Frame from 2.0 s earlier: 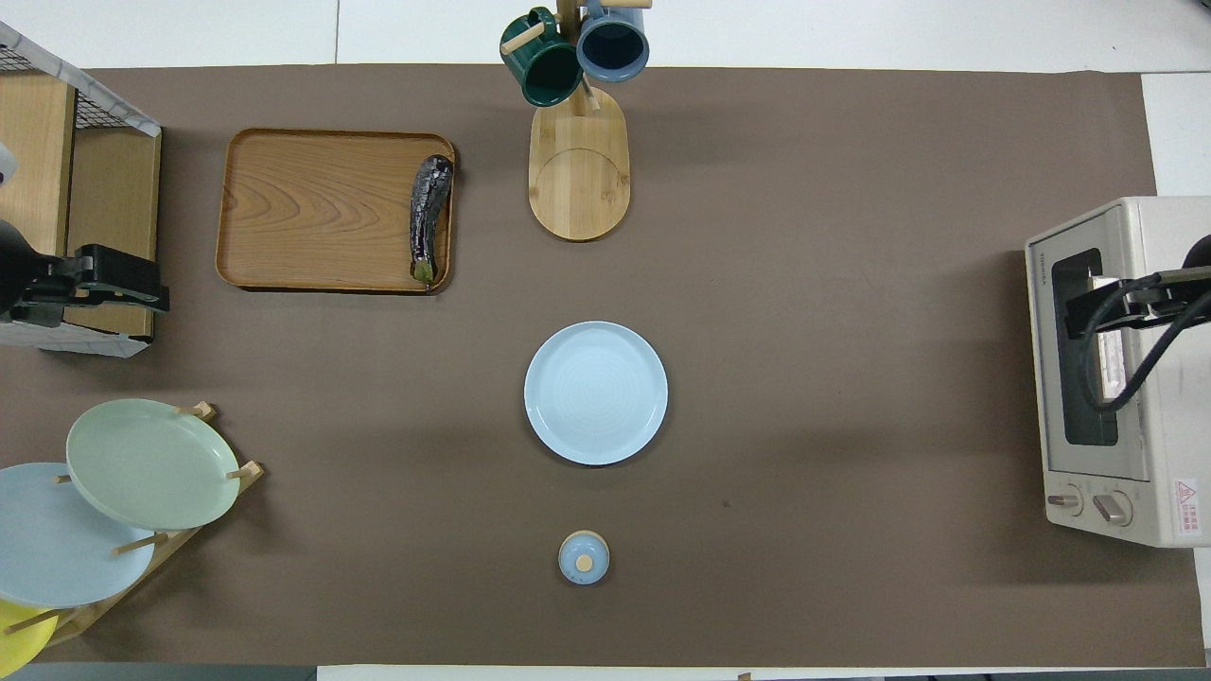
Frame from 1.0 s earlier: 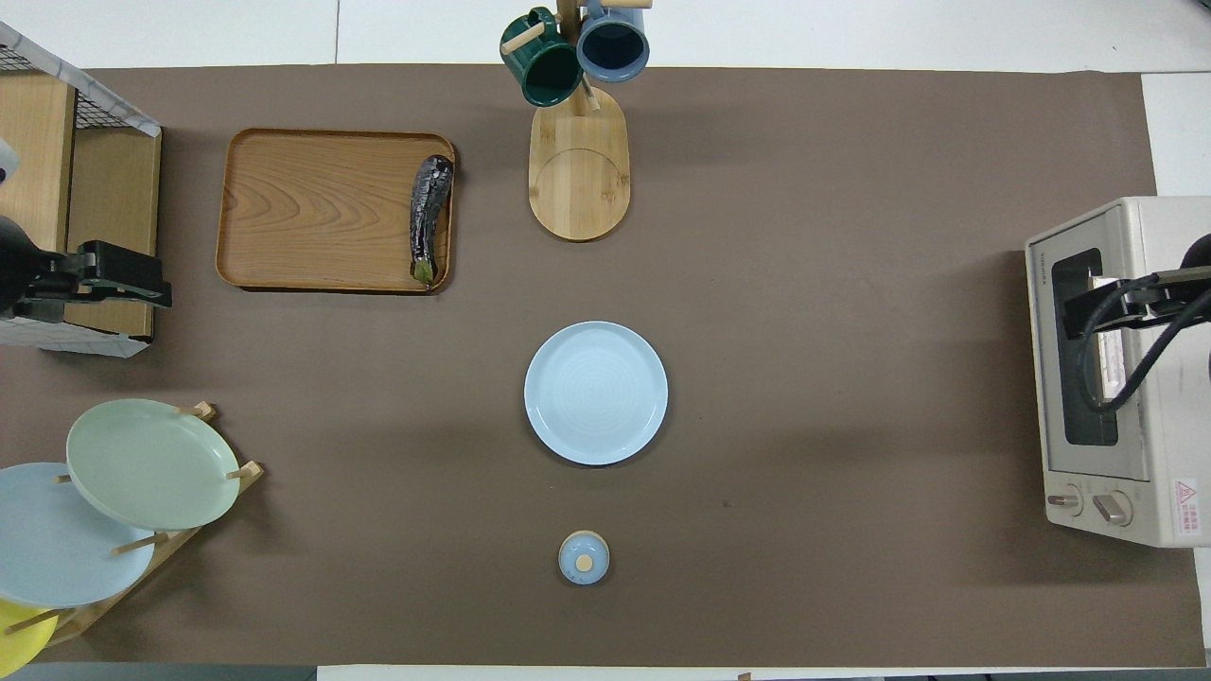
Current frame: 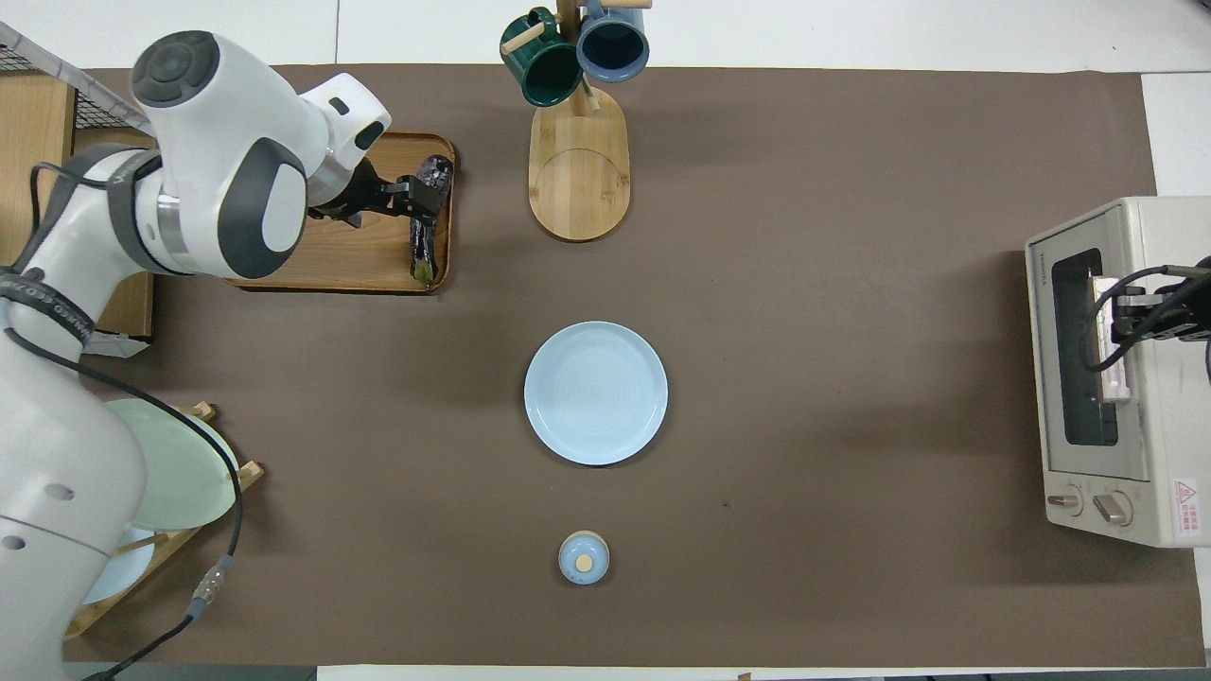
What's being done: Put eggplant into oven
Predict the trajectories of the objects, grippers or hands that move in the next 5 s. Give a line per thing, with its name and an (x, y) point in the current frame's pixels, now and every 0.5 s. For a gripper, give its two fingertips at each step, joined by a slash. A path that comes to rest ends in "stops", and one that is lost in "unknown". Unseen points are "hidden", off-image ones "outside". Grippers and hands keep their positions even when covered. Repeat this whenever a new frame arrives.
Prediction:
dark purple eggplant: (430, 219) (430, 219) (430, 219) (430, 219) (429, 219) (425, 217) (440, 243) (521, 344) (569, 389) (598, 403) (592, 397)
oven door with glass window: (1086, 346) (1086, 346) (1085, 346) (1069, 347) (1014, 351) (984, 354) stops
robot's left gripper: (424, 213)/(358, 215) (438, 207)/(374, 206) (446, 213)/(385, 211) (445, 217)/(391, 214) (433, 217)/(407, 216) (425, 216)/(406, 215) (396, 227)/(375, 227) (503, 337)/(479, 339) (593, 390)/(572, 393) (606, 393)/(587, 397) (605, 377)/(550, 386)
robot's right gripper: (1120, 332)/(1119, 332) (1120, 339)/(1119, 339) (1115, 340)/(1114, 340) (1045, 339)/(1044, 339) (942, 324)/(941, 324) (909, 329)/(908, 329) (902, 325)/(902, 325) (862, 294)/(853, 292) (865, 288)/(834, 282) (843, 298)/(797, 292) (843, 298)/(796, 292)

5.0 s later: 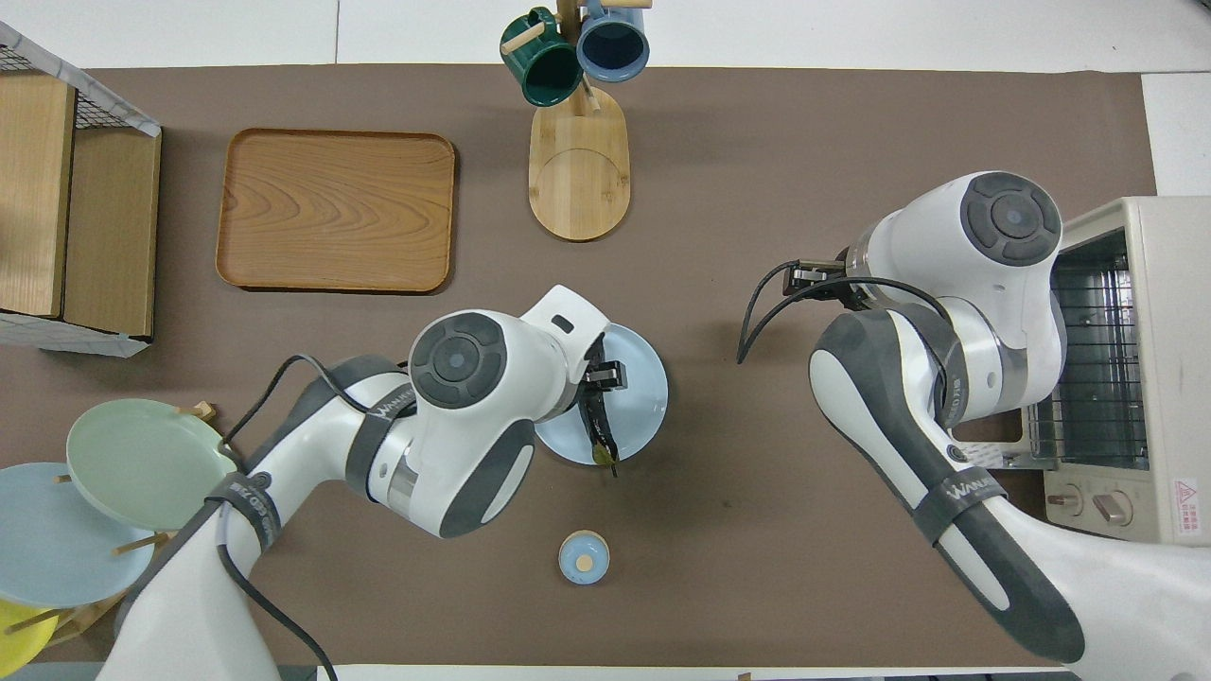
dark purple eggplant: (592, 397) (590, 397) (590, 397) hidden hidden hidden (628, 393) hidden hidden hidden hidden
light blue plate: (596, 392) (596, 392) (596, 392) (596, 392) (596, 392) (612, 387) (688, 359) (838, 295) hidden hidden hidden
robot's left gripper: (605, 377)/(550, 386) (421, 279)/(343, 287) (265, 258)/(174, 266) (207, 299)/(114, 303) (207, 326)/(110, 330) (211, 336)/(112, 339) (208, 329)/(109, 332) (201, 315)/(101, 317) (194, 315)/(92, 315) (190, 315)/(88, 315) (183, 314)/(81, 315)
robot's right gripper: (843, 298)/(796, 292) (759, 306)/(686, 305) (575, 347)/(504, 347) (547, 364)/(496, 365) (545, 385)/(495, 386) (539, 392)/(529, 393) (590, 371)/(588, 371) (801, 295)/(798, 296) (969, 310)/(966, 311) (996, 344)/(994, 344) (1009, 354)/(981, 359)

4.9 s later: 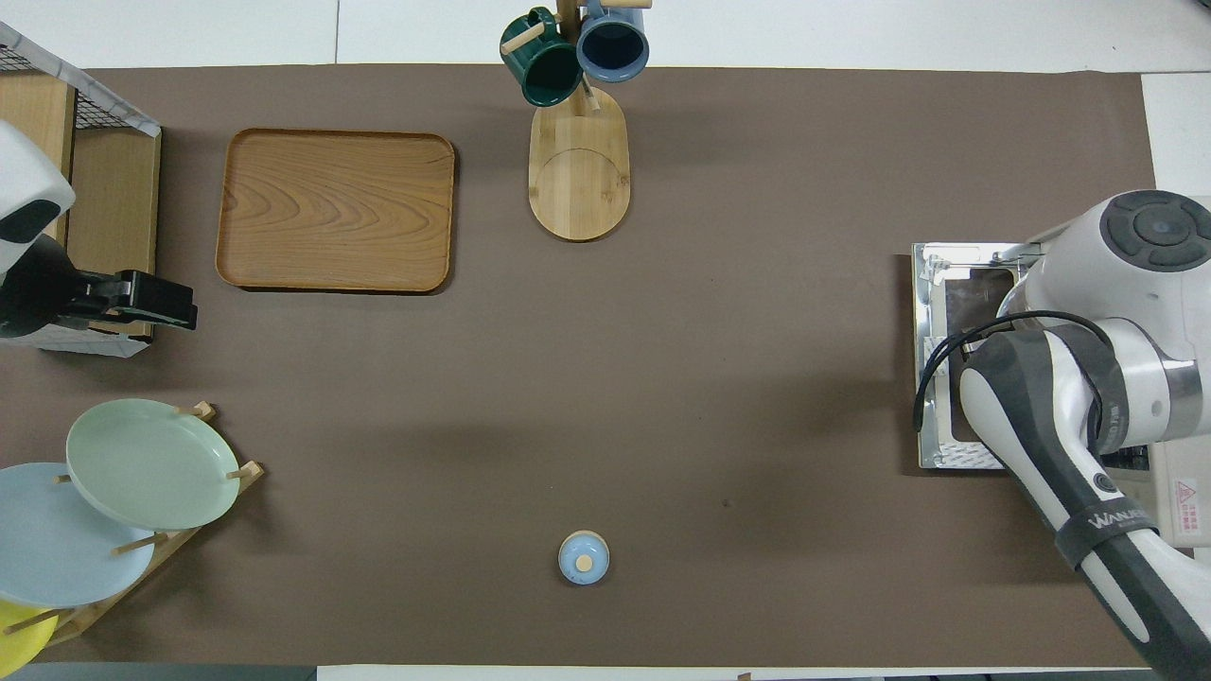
light blue plate: hidden hidden (1090, 340) (1090, 340) (1092, 340) (1097, 339) hidden (1120, 339) stops
oven door with glass window: (980, 356) (980, 356) (980, 356) (980, 356) (983, 355) (1010, 352) (1061, 348) (1078, 347) stops
robot's right gripper: (1006, 356)/(987, 359) (950, 328)/(912, 335) (879, 348)/(878, 348) (905, 355)/(904, 355) (907, 357)/(906, 357) (990, 338)/(989, 339) (1097, 336)/(1096, 336) (1151, 306)/(1102, 314) (1160, 305)/(1061, 323) (1157, 306)/(1057, 325) (1174, 308)/(1073, 325)

